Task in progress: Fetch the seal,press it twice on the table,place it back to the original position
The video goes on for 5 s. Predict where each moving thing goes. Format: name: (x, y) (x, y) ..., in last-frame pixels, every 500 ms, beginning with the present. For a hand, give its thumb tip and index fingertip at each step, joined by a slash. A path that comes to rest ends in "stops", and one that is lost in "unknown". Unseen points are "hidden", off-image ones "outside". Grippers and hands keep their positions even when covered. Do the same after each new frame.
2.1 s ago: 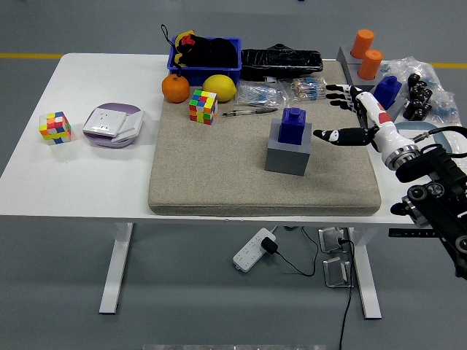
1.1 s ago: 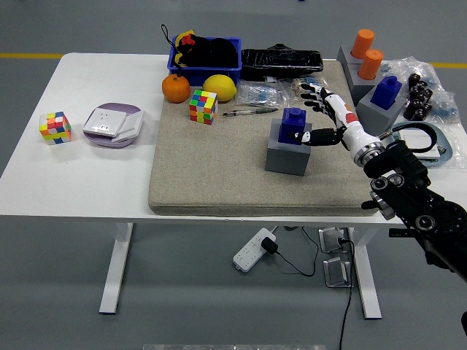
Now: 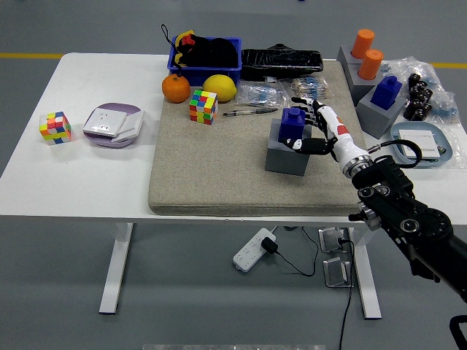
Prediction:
blue seal: (292, 126) (293, 127) (296, 119) (308, 105) (354, 117) (364, 144) (360, 162) (358, 156) (350, 130) (322, 118) (303, 122)
black and white robot hand: (283, 141)/(293, 99) (287, 141)/(288, 109) (293, 130)/(295, 98) (305, 117)/(306, 82) (350, 128)/(354, 95) (360, 154)/(366, 122) (356, 171)/(362, 142) (354, 165)/(359, 136) (346, 140)/(350, 108) (319, 128)/(321, 95) (301, 132)/(300, 100)

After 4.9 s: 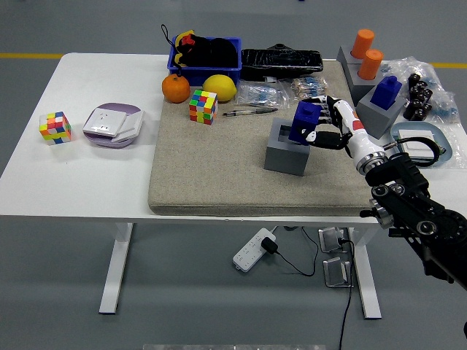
blue seal: (305, 122) (297, 123) (292, 126) stops
black and white robot hand: (303, 132)/(302, 101) (294, 133)/(294, 102) (290, 136)/(289, 106) (288, 137)/(287, 107) (285, 140)/(290, 103) (279, 143)/(289, 103) (274, 141)/(285, 98) (276, 137)/(288, 94) (290, 126)/(303, 81) (315, 121)/(334, 75) (355, 111)/(382, 69)

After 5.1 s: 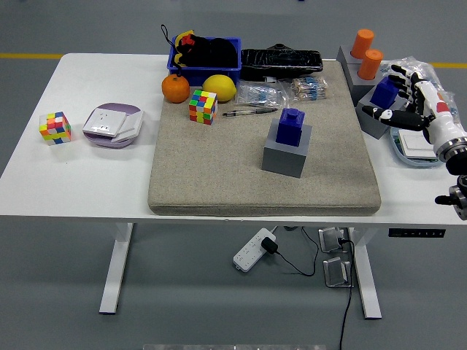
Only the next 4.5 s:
black and white robot hand: (363, 109)/(392, 67) (386, 93)/(412, 66) (395, 91)/(420, 66) (396, 93)/(421, 70) (397, 96)/(421, 74) (398, 92)/(422, 71) (396, 93)/(420, 71) (398, 91)/(422, 69) (399, 92)/(425, 69) (399, 89)/(425, 66)

